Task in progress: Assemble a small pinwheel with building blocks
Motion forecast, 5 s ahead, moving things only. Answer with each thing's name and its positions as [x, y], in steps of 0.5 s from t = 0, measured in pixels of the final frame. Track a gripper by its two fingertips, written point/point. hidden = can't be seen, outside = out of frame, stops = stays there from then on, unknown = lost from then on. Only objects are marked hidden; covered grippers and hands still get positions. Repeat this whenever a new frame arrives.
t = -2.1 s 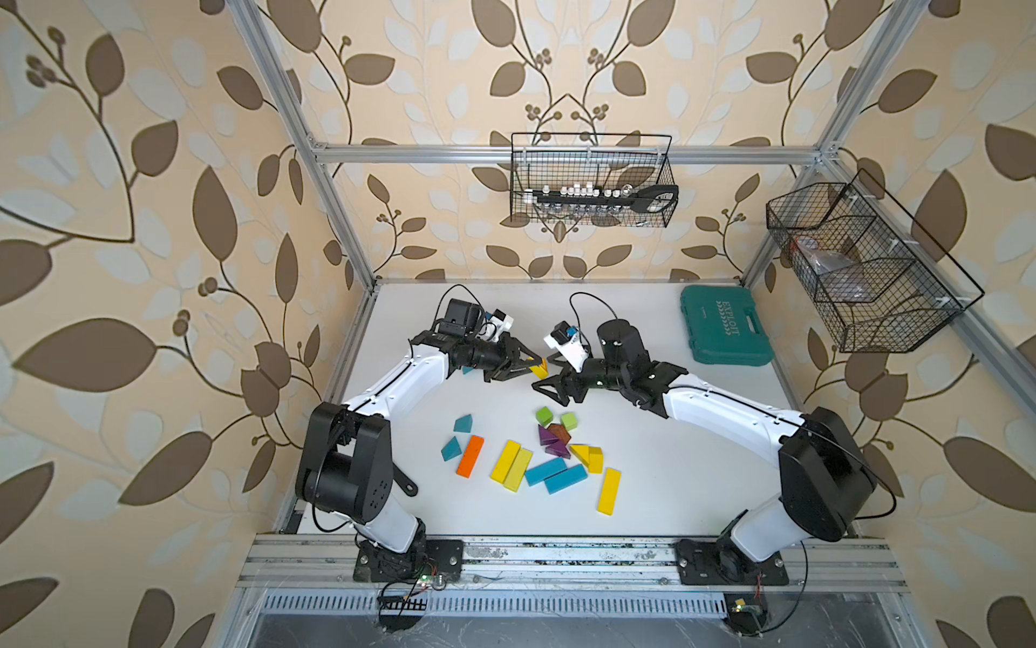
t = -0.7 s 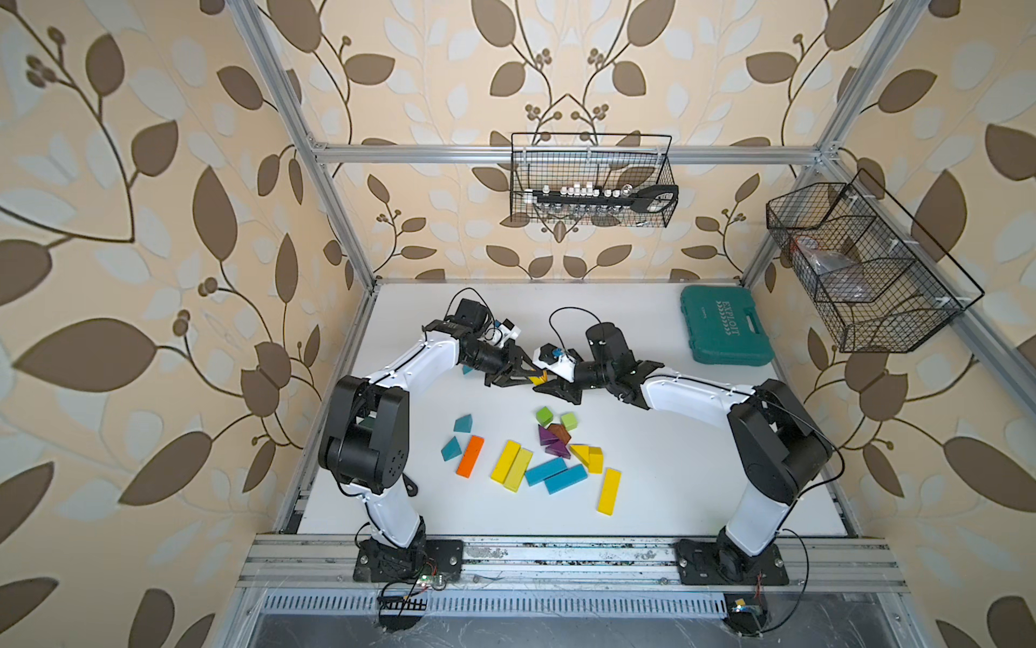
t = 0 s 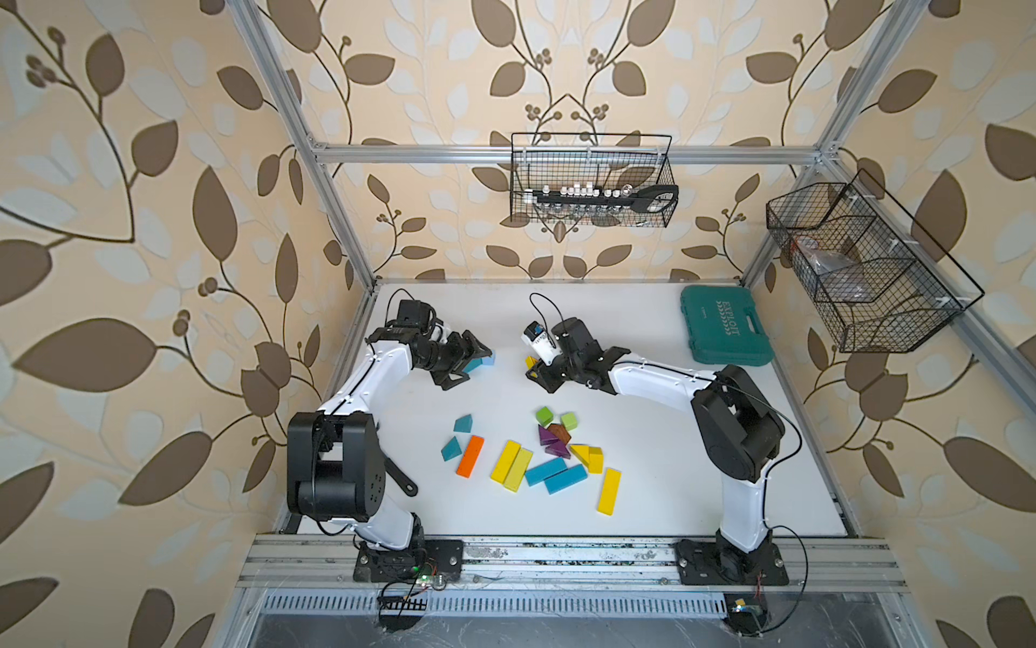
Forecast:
small yellow triangular block: [531, 364] hidden hidden [537, 374] [537, 374] [537, 374] [532, 373] [497, 339] stops
robot's left gripper: [468, 372]/[488, 350] [439, 389]/[464, 367] [445, 386]/[473, 367] [493, 366]/[521, 356] [517, 362]/[543, 356] [529, 375]/[548, 373] [532, 375]/[541, 374] [493, 336]/[501, 334] stops
robot's right gripper: [528, 374]/[537, 366] [529, 377]/[539, 370] [529, 384]/[547, 371] [584, 376]/[618, 370] [602, 391]/[638, 389] [603, 395]/[638, 393] [604, 396]/[639, 395] [603, 398]/[637, 397] stops

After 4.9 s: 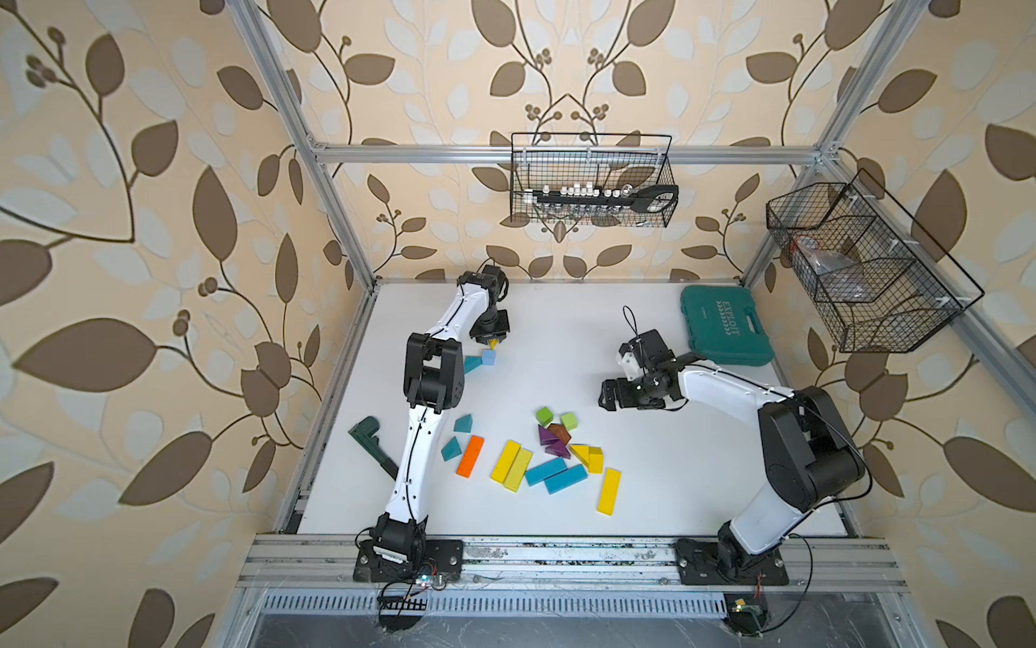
teal triangular block: [463, 424] [463, 424] [463, 424] [463, 424] [463, 424] [471, 417] [485, 406] [488, 404] [490, 402] [494, 395] [492, 392]
robot's left gripper: [489, 341]/[501, 339] [486, 342]/[502, 339] [459, 347]/[488, 339] [449, 432]/[479, 421] [469, 431]/[488, 425] [460, 422]/[481, 415] [486, 401]/[504, 396] [479, 401]/[505, 400] [483, 401]/[502, 403] [485, 394]/[503, 397] [486, 384]/[504, 389]
robot's right gripper: [600, 403]/[634, 402] [600, 403]/[634, 403] [596, 398]/[630, 395] [565, 428]/[589, 406] stops

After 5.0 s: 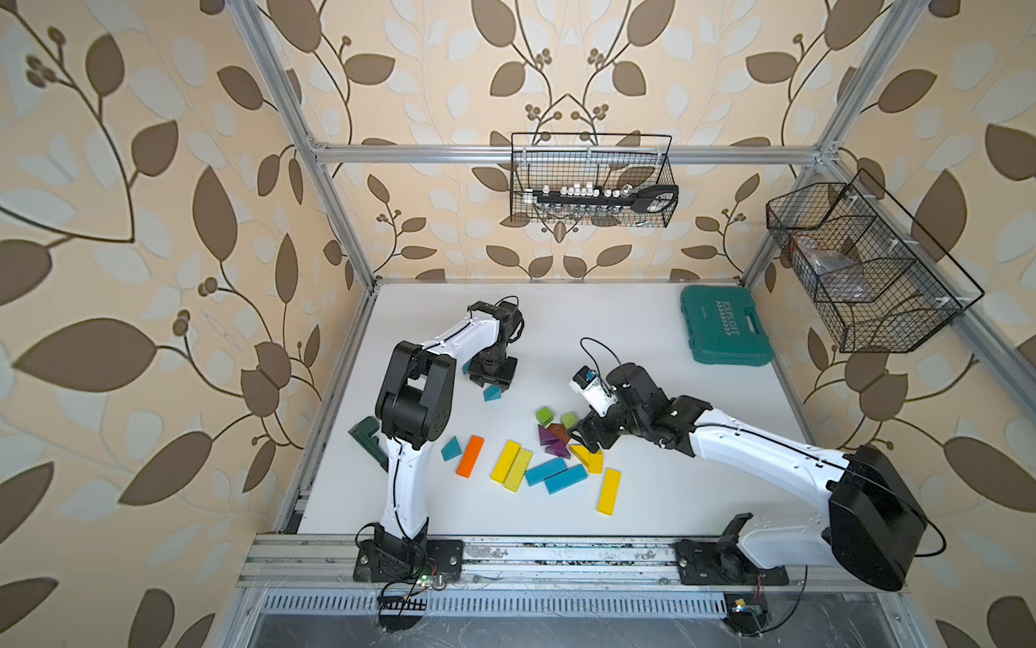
teal triangular block: [492, 392] [495, 395] [494, 396] [492, 397] [491, 396] [492, 393] [499, 382] [501, 381] [505, 384] [530, 373] [550, 370]
robot's left gripper: [486, 384]/[504, 389] [496, 388]/[508, 393] [495, 389]/[509, 395] [475, 403]/[501, 398] [475, 410]/[497, 406] [475, 399]/[498, 397] [487, 380]/[512, 380] [495, 377]/[516, 378] [503, 378]/[514, 380] [529, 372]/[538, 369] [545, 369]/[552, 364]
robot's right gripper: [569, 433]/[590, 410] [569, 437]/[592, 412] [569, 438]/[593, 413] [569, 439]/[593, 414] [570, 441]/[594, 416] [570, 441]/[594, 416] [570, 441]/[593, 417] [571, 443]/[594, 419] [571, 443]/[594, 419] [557, 429]/[580, 408] [543, 379]/[564, 366]

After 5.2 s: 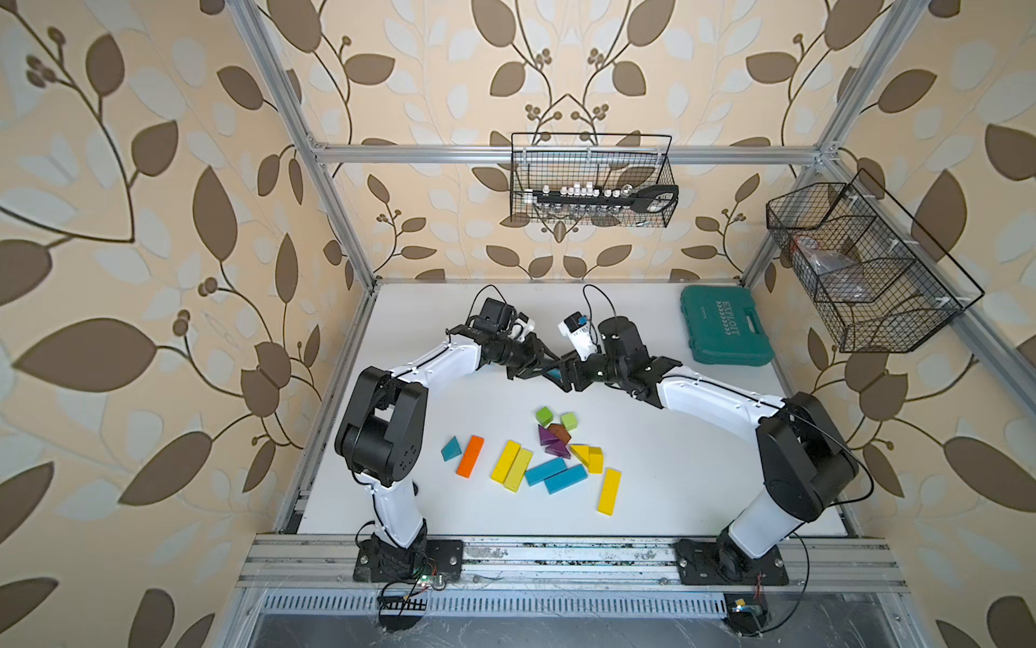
teal triangular block: [554, 374] [559, 374] [555, 373] [545, 370] [537, 371] hidden hidden hidden hidden [503, 364] [503, 364]
robot's left gripper: [551, 367]/[558, 361] [555, 368]/[561, 362] [552, 368]/[558, 362] [534, 373]/[549, 357] [440, 374]/[468, 348] [417, 404]/[449, 377] [417, 406]/[450, 380] [417, 408]/[451, 383] [417, 413]/[452, 387] [414, 435]/[449, 408] [426, 449]/[460, 429]
robot's right gripper: [543, 372]/[561, 360] [545, 373]/[559, 361] [544, 373]/[550, 367] [543, 373]/[549, 368] [530, 380]/[537, 374] [514, 373]/[521, 367] [504, 368]/[512, 362] [504, 368]/[514, 361] [498, 371]/[517, 358] [515, 370]/[546, 352] [559, 402]/[591, 386]

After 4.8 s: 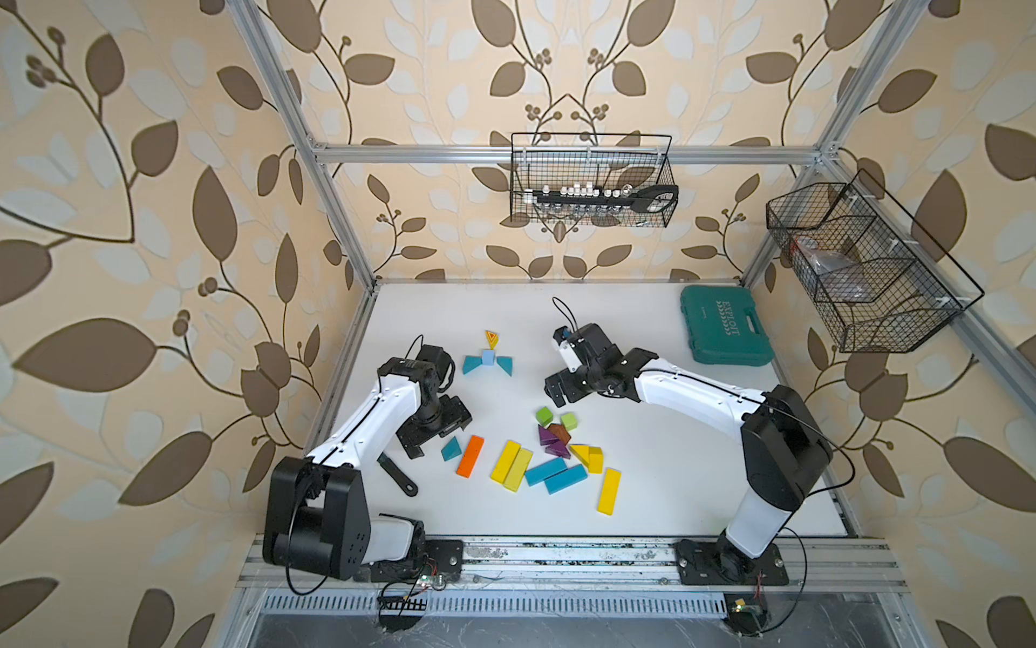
orange rectangular block: [469, 455] [469, 455] [469, 455] [469, 455] [469, 455] [471, 455] [476, 428] [481, 389] stops
robot's left gripper: [422, 446]/[458, 423] [428, 452]/[460, 434] [431, 449]/[462, 433] [450, 452]/[481, 444] [462, 454]/[486, 449] [457, 455]/[478, 450] [471, 431]/[481, 428] [479, 385]/[488, 384] stops
robot's right gripper: [546, 390]/[579, 373] [563, 398]/[595, 384] [565, 398]/[596, 385] [567, 397]/[598, 384] [568, 399]/[600, 387] [569, 401]/[600, 389] [570, 405]/[601, 393] stops

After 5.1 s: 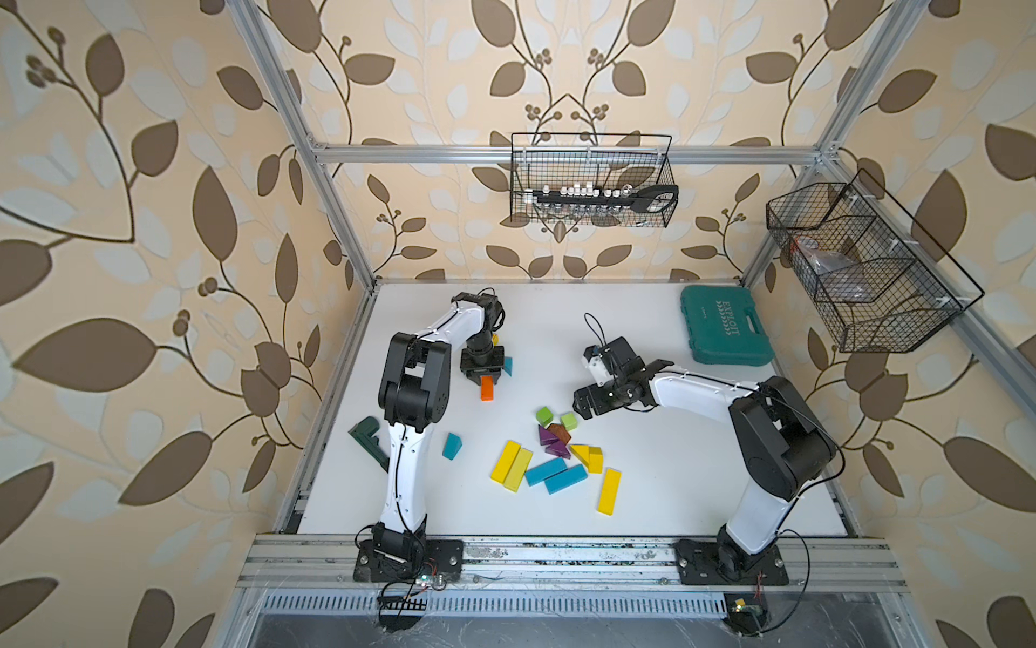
yellow rectangular block: [505, 462] [505, 462] [503, 462] [501, 463] [498, 457] [493, 440] [488, 423] stops
robot's left gripper: [482, 382]/[495, 381] [471, 392]/[497, 388] [488, 445]/[511, 446] [494, 451]/[516, 454] [493, 455]/[505, 457] [485, 430]/[496, 429] [483, 414]/[493, 413] [482, 413]/[494, 413] [482, 412]/[494, 412] [478, 411]/[495, 411] [462, 404]/[494, 398]

